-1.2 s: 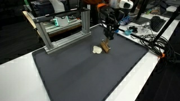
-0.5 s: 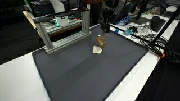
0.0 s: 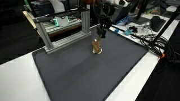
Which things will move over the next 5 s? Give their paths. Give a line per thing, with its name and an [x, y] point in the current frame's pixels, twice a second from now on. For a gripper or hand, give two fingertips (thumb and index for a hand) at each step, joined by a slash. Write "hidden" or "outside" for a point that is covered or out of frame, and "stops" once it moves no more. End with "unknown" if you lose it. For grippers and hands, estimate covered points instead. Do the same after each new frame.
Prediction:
wooden roller: [97, 45] [101, 45] [101, 46] [98, 47] [96, 45] [95, 44] [97, 37] [105, 21] [103, 20] [98, 21] [89, 22]
human hand: outside outside outside outside outside outside [114, 12]/[115, 14] [114, 10]/[115, 11] [112, 8]/[113, 10] [109, 7]/[110, 8] [109, 8]/[110, 9]
gripper: [103, 33]/[101, 30] [108, 33]/[105, 31] [108, 34]/[105, 32] [105, 35]/[103, 32] [103, 37]/[101, 33] [98, 39]/[96, 35] [103, 21]/[102, 19] outside [107, 3]/[109, 2] [98, 6]/[101, 5] [86, 6]/[91, 5]

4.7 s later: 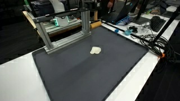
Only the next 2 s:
wooden roller: [96, 22] [87, 22] [82, 20] [79, 20] [78, 21]
gripper: [94, 5]/[98, 5] [86, 6]/[90, 6] [79, 4]/[83, 4] [76, 3]/[81, 3] [73, 7]/[80, 6]

